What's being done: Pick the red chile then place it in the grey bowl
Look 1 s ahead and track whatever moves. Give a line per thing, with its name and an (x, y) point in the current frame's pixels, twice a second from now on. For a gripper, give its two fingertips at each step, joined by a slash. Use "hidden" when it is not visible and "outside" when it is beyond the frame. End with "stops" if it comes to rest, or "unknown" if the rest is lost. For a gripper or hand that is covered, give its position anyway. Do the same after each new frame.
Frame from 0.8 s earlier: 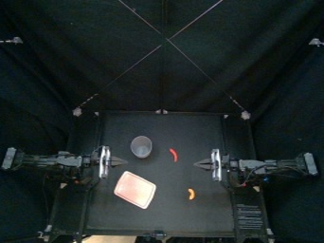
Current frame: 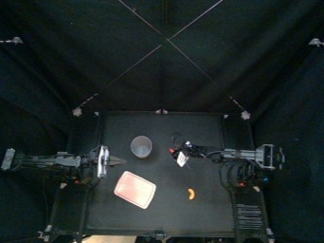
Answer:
right gripper: (172, 156)/(174, 151) (171, 157)/(180, 147) (171, 157)/(178, 150)

